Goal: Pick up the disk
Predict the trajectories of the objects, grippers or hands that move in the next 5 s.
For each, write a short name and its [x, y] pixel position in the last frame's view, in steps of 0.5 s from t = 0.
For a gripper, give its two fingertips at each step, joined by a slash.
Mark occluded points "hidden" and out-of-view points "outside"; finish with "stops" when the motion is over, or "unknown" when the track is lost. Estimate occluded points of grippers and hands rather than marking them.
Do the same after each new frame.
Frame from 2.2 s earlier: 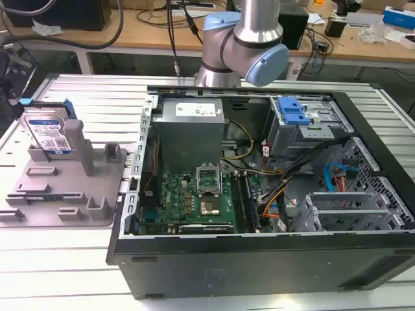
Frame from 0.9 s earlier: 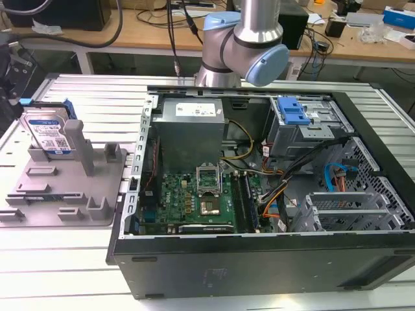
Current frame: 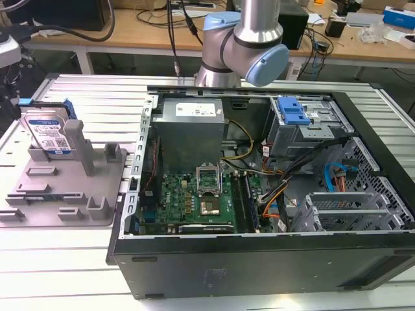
black two-finger gripper: [17, 119]/[0, 121] [16, 119]/[0, 123] [16, 119]/[0, 124] [16, 119]/[0, 126] [20, 116]/[0, 127] [25, 113]/[0, 129] [25, 112]/[0, 130] [24, 112]/[1, 130] [23, 111]/[3, 129] [22, 111]/[6, 129] [22, 112]/[8, 129]

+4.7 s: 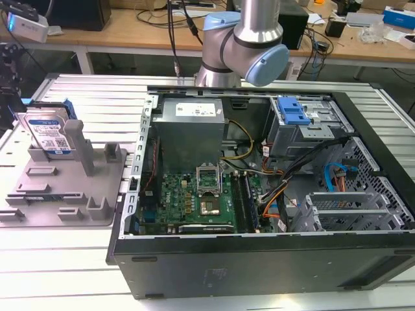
black two-finger gripper: [22, 111]/[7, 129] [22, 112]/[8, 129] [21, 112]/[10, 130] [21, 110]/[9, 127] [20, 108]/[9, 124] [19, 106]/[8, 122] [20, 100]/[9, 116] [21, 95]/[10, 110] stops

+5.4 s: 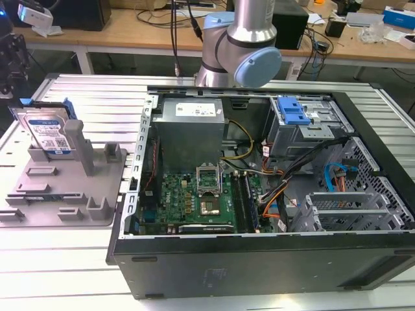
black two-finger gripper: [23, 95]/[14, 110] [24, 96]/[16, 111] [25, 97]/[18, 111] [26, 98]/[19, 113] [27, 99]/[20, 114] [28, 100]/[21, 116] [29, 102]/[22, 118] [30, 102]/[22, 119] stops

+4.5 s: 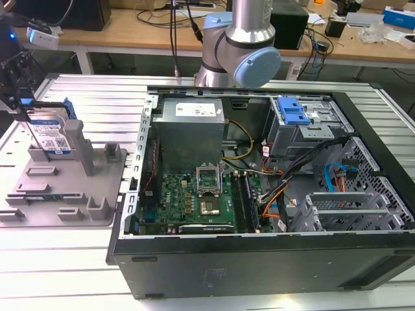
hard disk in blue caddy: [49, 130] [49, 130] [49, 130] [49, 130] [49, 130] [49, 130] [49, 130] [48, 128] [46, 124] [41, 115] [36, 105]
black two-finger gripper: [31, 104]/[24, 121] [32, 104]/[24, 122] [32, 105]/[25, 122] [32, 105]/[25, 122] [30, 110]/[27, 121] [30, 110]/[27, 121] [30, 110]/[27, 121] [30, 109]/[26, 120] [27, 103]/[24, 115] [21, 92]/[17, 104] [14, 81]/[11, 92]

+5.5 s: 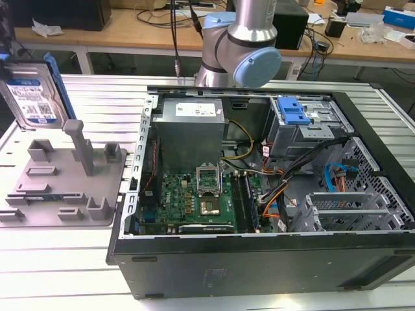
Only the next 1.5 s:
hard disk in blue caddy: [32, 95] [24, 77] [17, 61] [10, 45]
black two-finger gripper: [8, 69]/[4, 80] [2, 47]/[1, 57] [0, 26]/[0, 36] [0, 5]/[0, 15]

